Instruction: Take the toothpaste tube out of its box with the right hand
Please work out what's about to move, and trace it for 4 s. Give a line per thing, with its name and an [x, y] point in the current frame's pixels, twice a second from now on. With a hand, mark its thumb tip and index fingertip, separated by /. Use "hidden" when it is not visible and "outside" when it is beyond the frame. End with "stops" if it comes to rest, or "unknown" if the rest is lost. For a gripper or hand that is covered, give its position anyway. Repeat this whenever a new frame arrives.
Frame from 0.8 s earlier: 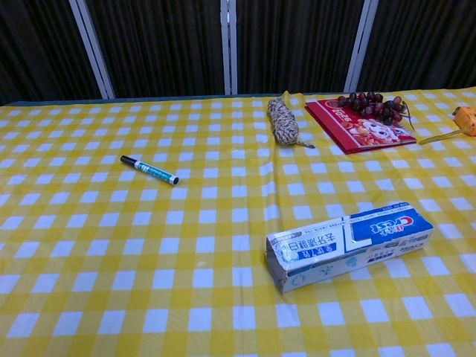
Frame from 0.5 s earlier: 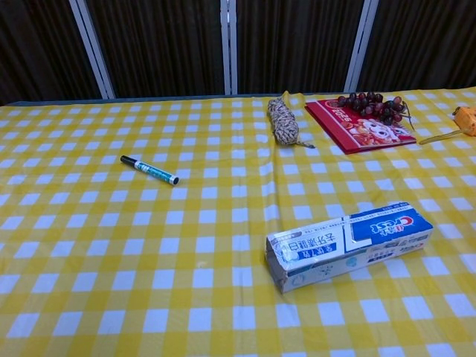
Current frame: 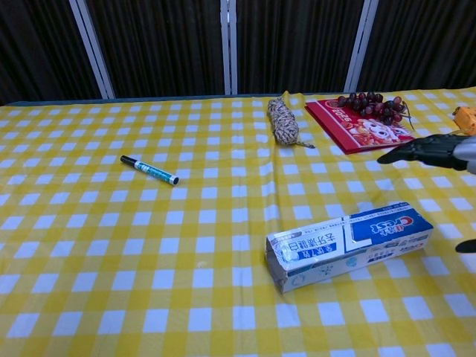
blue and white Crest toothpaste box: [347, 246] [345, 242] [346, 217] [359, 149] [382, 65] [394, 35] [402, 29] [319, 226] [335, 236]
blue toothpaste tube with white cap: hidden hidden hidden hidden [325, 143] [342, 155] [340, 163] stops
black and silver robot hand: [457, 248]/[379, 161] [400, 246]/[348, 192] [370, 222]/[333, 188] [391, 145]/[349, 117] [422, 44]/[376, 33] outside [460, 15]/[419, 0] [377, 176]/[298, 102] [445, 144]/[370, 48]

